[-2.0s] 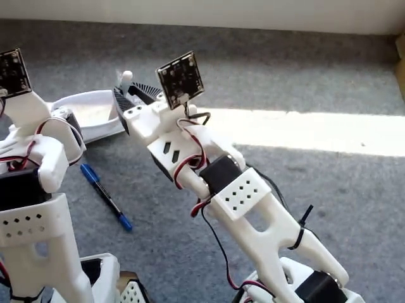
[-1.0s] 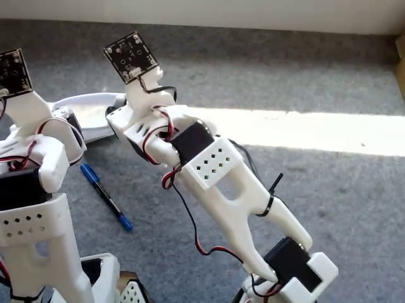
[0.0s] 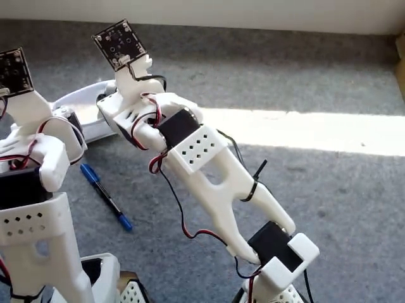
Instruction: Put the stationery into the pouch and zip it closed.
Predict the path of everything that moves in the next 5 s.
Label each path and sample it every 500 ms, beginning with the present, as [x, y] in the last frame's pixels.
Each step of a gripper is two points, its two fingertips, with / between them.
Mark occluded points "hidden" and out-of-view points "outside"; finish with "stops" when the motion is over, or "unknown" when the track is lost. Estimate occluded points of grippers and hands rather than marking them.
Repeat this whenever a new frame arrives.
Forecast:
right gripper: [100, 97]/[115, 94] [108, 105]/[123, 100] [116, 112]/[131, 106] [119, 112]/[134, 106] [122, 110]/[137, 105] [123, 112]/[137, 107] [122, 113]/[134, 107] [109, 96]/[120, 90] [114, 88]/[122, 84] [116, 95]/[125, 90] [120, 88]/[128, 85]

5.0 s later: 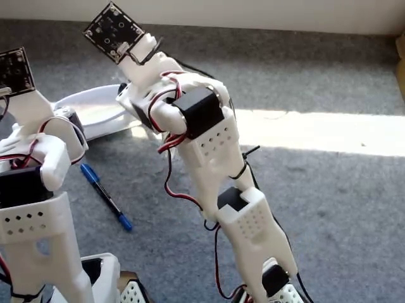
white mesh zipper pouch: [94, 114] [94, 115] [94, 115] [94, 115] [91, 120] [47, 133] [27, 140] [16, 145] [9, 148] stops
pale pink pen: hidden hidden hidden [106, 117] [97, 122] [43, 137] hidden hidden hidden hidden hidden
left gripper: [58, 119]/[65, 117] [58, 119]/[65, 117] [58, 119]/[65, 117] [58, 119]/[65, 117] [50, 122]/[57, 120] [10, 151]/[16, 147] outside outside outside outside outside
right gripper: [120, 88]/[128, 85] [112, 83]/[120, 79] [108, 82]/[117, 78] [111, 88]/[121, 83] [129, 65]/[139, 61] [137, 63]/[157, 53] [125, 102]/[148, 90] [110, 151]/[133, 137] [100, 182]/[122, 168] [97, 189]/[118, 176] [94, 195]/[114, 183]

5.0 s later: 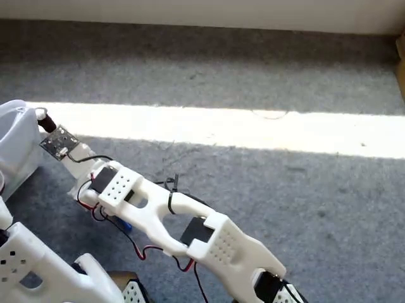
white mesh zipper pouch: [9, 148] [12, 145] [26, 137] [54, 121] [94, 104] [137, 148] [153, 167] [153, 168] [153, 169] [146, 170] [132, 164]
blue pen: [106, 197] [110, 194] hidden [161, 180] [182, 170] [209, 185] [216, 191] [212, 190] [211, 190] stops
pale pink pen: hidden hidden [32, 134] [54, 123] [93, 111] [140, 154] [156, 171] [154, 172] [154, 173] [138, 170] [124, 172]
left gripper: outside outside [0, 146]/[5, 143] [10, 124]/[16, 121] [37, 99]/[46, 95] [67, 118]/[84, 110] [80, 119]/[108, 114] [87, 134]/[132, 140] [105, 163]/[156, 174] [106, 174]/[127, 179] [98, 176]/[106, 177]
right gripper: [94, 195]/[114, 183] [97, 188]/[108, 181] [115, 183]/[123, 178] [138, 175]/[146, 170] [167, 156]/[175, 151] [196, 169]/[204, 165] [202, 174]/[211, 170] [198, 174]/[206, 169] stops

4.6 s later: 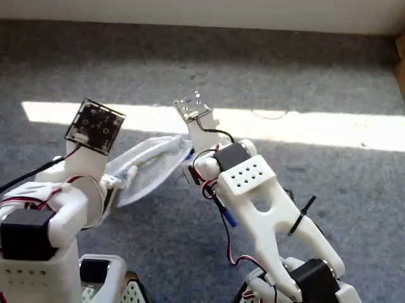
white mesh zipper pouch: [144, 170] [128, 163] [124, 151] [119, 148] [104, 142] [101, 141] [102, 140] [115, 132] [143, 120] [153, 127] [149, 124]
blue pen: [210, 189] [209, 187] [227, 188] [218, 199] [218, 199] [217, 199] [217, 198] [221, 190] [227, 170] [221, 146] [202, 132]
pale pink pen: [135, 170] [121, 172] [120, 167] [114, 166] [102, 162] [99, 162] [100, 161] [113, 151] [140, 134] [147, 141] [145, 139]
left gripper: [106, 177]/[121, 180] [96, 175]/[102, 177] [92, 166]/[98, 167] [87, 164]/[94, 165] [74, 164]/[81, 164] [72, 164]/[78, 164] [72, 163]/[78, 163] [86, 152]/[92, 152] [114, 134]/[120, 135] [121, 138]/[128, 139] [118, 135]/[125, 136]
right gripper: [196, 174]/[204, 169] [195, 173]/[204, 168] [215, 173]/[225, 169] [211, 188]/[232, 180] [205, 189]/[224, 179] [204, 188]/[218, 180] [206, 186]/[215, 181] [209, 173]/[219, 169] [214, 151]/[226, 147] [210, 139]/[227, 134] [192, 129]/[211, 121]

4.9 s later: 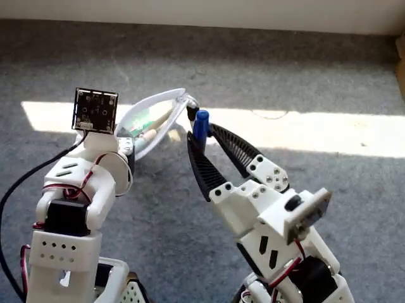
blue pen: [199, 136] [211, 118] [188, 92] [156, 74] [151, 69] [151, 70] [151, 83] [158, 104] [152, 123] stops
right gripper: [190, 133]/[209, 125] [201, 115]/[219, 104] [177, 87]/[198, 78] [144, 66]/[166, 60] [139, 56]/[158, 52] [137, 61]/[155, 55] [137, 71]/[155, 65] [149, 78]/[173, 62] [139, 85]/[146, 83] [156, 73]/[166, 68] [171, 78]/[183, 70]

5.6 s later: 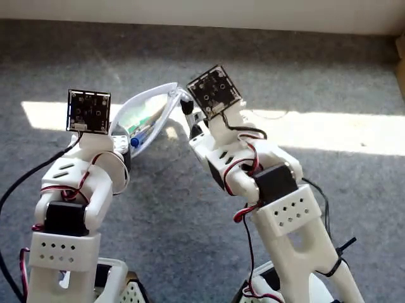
white mesh zipper pouch: [146, 121] [146, 121] [146, 121] [146, 121] [146, 121] [146, 121] [147, 122] [161, 138] [178, 136] [194, 134] [204, 133]
blue pen: [152, 123] [152, 123] [152, 123] [152, 123] [152, 123] [152, 123] [153, 125] [162, 139] [180, 142] [197, 144] [208, 146]
pale pink pen: [142, 135] [142, 135] [142, 135] [142, 135] [142, 135] [142, 135] [143, 135] [156, 140] [173, 140] [190, 141] [201, 142]
left gripper: [114, 134]/[120, 135] [114, 134]/[120, 135] [114, 134]/[120, 135] [114, 134]/[120, 135] [114, 134]/[120, 135] [114, 134]/[120, 135] [115, 134]/[121, 135] [113, 125]/[139, 135] [135, 117]/[158, 125] [157, 109]/[177, 116] [170, 105]/[189, 110]
right gripper: [193, 127]/[207, 118] [187, 116]/[205, 109] [175, 114]/[196, 105] [175, 109]/[194, 102] [177, 104]/[189, 99] [178, 102]/[189, 99] [187, 111]/[201, 105] [192, 153]/[202, 146] [195, 172]/[206, 164] [198, 190]/[210, 182] [200, 201]/[212, 193]

